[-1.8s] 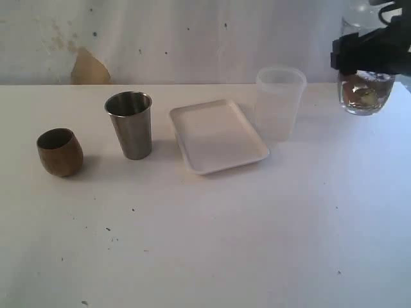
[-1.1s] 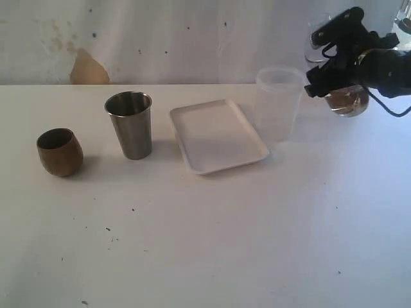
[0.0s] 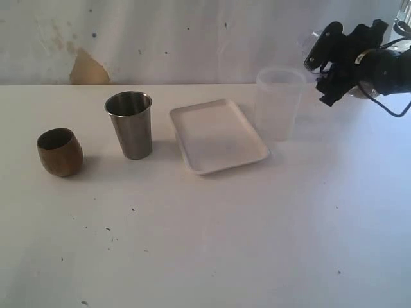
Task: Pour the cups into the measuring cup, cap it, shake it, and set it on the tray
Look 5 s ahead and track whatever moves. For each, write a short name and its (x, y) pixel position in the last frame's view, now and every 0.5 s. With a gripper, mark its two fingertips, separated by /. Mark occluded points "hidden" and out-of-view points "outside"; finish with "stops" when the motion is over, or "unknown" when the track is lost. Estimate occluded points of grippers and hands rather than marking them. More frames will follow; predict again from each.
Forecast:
clear measuring shaker with lid: (341, 65) (343, 62) (345, 59) (345, 55) (346, 49) (346, 47) (345, 44) (345, 43) (347, 36) stops
robot's right gripper: (321, 78)/(345, 42) (325, 77)/(342, 37) (328, 76)/(339, 34) (330, 71)/(337, 29) (331, 65)/(337, 23) (334, 58)/(336, 17) (333, 63)/(333, 22) (332, 62)/(332, 22) (335, 51)/(333, 11) stops

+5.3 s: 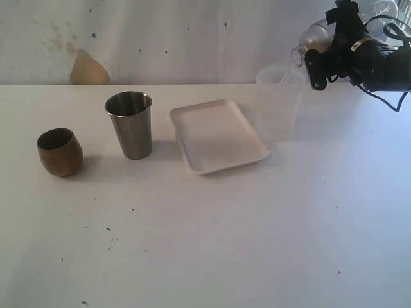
clear measuring shaker with lid: (347, 34) (347, 33) (348, 31) (348, 31) (348, 31) (348, 31) (347, 31) (344, 25) (333, 25) (326, 21) (322, 17)
robot's right gripper: (337, 50)/(331, 12) (337, 49)/(331, 11) (338, 47)/(332, 9) (338, 47)/(332, 8) (338, 47)/(332, 8) (338, 47)/(332, 8) (336, 52)/(330, 14) (336, 41)/(326, 5) (332, 35)/(318, 2) (326, 31)/(308, 1) (325, 23)/outside

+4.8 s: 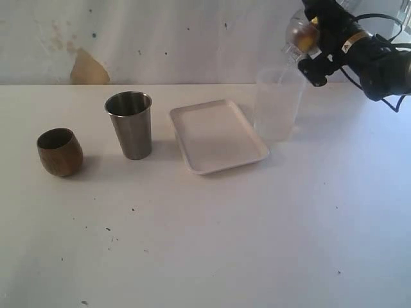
clear measuring shaker with lid: (323, 17) (321, 16) (320, 16) (320, 16) (320, 16) (320, 16) (320, 16) (320, 16) (321, 22) (325, 29) (327, 30)
robot's right gripper: (325, 25)/outside (324, 22)/outside (322, 22)/outside (322, 22)/outside (322, 22)/outside (322, 21)/outside (322, 21)/outside (321, 23)/outside (322, 37)/(304, 8) (324, 45)/(304, 16) (324, 46)/(305, 17)

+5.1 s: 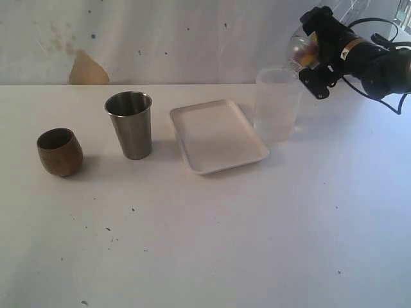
clear measuring shaker with lid: (327, 30) (331, 18) hidden hidden hidden (215, 74) (218, 101) stops
robot's right gripper: (324, 47)/(305, 18) (311, 35)/outside outside outside (215, 10)/(237, 5) (193, 76)/(212, 57) (199, 112)/(216, 89) stops

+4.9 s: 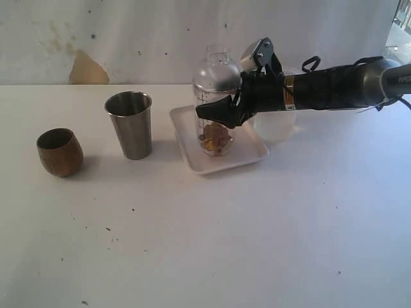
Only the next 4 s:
clear measuring shaker with lid: (217, 102) (218, 112) stops
robot's right gripper: (197, 111)/(214, 90) (197, 108)/(216, 88) (196, 95)/(215, 75) (199, 31)/(215, 19) outside outside outside outside outside

